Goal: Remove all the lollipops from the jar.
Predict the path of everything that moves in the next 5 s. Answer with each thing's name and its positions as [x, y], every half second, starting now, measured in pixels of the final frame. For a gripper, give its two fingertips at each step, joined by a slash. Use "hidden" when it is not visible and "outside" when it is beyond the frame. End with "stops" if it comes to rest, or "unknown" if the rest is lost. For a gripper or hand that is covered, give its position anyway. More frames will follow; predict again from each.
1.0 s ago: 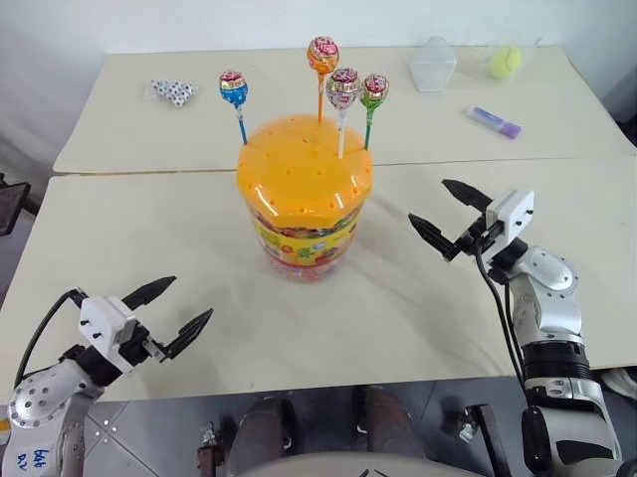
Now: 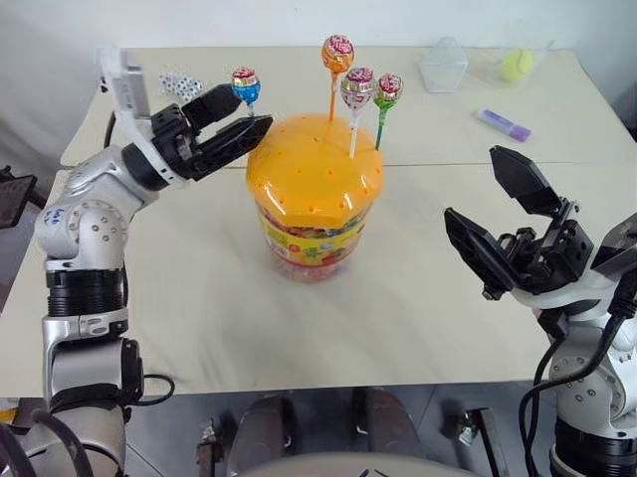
blue lollipop: [248, 99] [199, 141] [137, 194] [159, 313] [154, 310] [146, 312] stops
green lollipop: [385, 105] [383, 105] [380, 104] [389, 101] [391, 100] [380, 103] [408, 142] [484, 247] [441, 236] stops
pink lollipop with white stick: [356, 105] [354, 107] [351, 109] [364, 103] [362, 103] [352, 104] [346, 106] [339, 103] [343, 105] [350, 105] [399, 48]
orange lollipop: [335, 71] [329, 71] [321, 72] [339, 70] [339, 70] [328, 70] [320, 71] [309, 71] [314, 72] [320, 71] [319, 69]
left gripper: [239, 89]/[273, 118] [200, 141]/[220, 154] [144, 193]/[149, 196] [162, 306]/[167, 310] [127, 196]/[145, 220] [138, 157]/[156, 197] [162, 166]/[177, 216] [211, 222]/[218, 285] [172, 185]/[183, 242] [150, 162]/[159, 211] [157, 166]/[159, 216]
right gripper: [492, 148]/[446, 210] [451, 173]/[424, 243] [394, 215]/[394, 294] [399, 226]/[398, 287] [431, 98]/[412, 160] [380, 120]/[372, 145] [396, 162]/[393, 170] [486, 252]/[483, 256] [480, 182]/[465, 225] [354, 112]/[334, 179] [378, 64]/[368, 94]

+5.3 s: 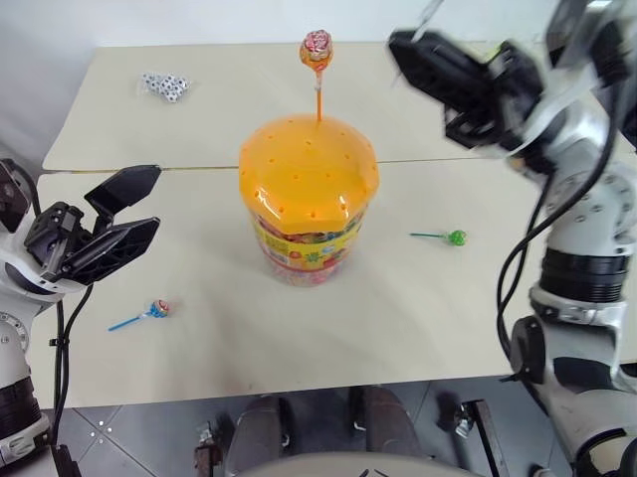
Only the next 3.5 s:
pink lollipop with white stick: [429, 14] [507, 194] [509, 245] [510, 253] [511, 254] [516, 257] [509, 249] [511, 249]
orange lollipop: [317, 69] [310, 70] [307, 71] [318, 70] [319, 70] [425, 70] [520, 223] [504, 269]
left gripper: [160, 168]/[159, 220] [211, 208]/[215, 273] [174, 165]/[183, 223] [152, 140]/[164, 187] [155, 141]/[166, 185] [184, 168]/[193, 224] [229, 231]/[229, 294] [226, 236]/[237, 291]
right gripper: [392, 35]/[388, 43] [500, 206]/[496, 212] [503, 151]/[487, 190] [396, 89]/[377, 138] [309, 86]/[300, 110] [403, 93]/[399, 99] [508, 231]/[505, 235] [508, 241]/[492, 265]

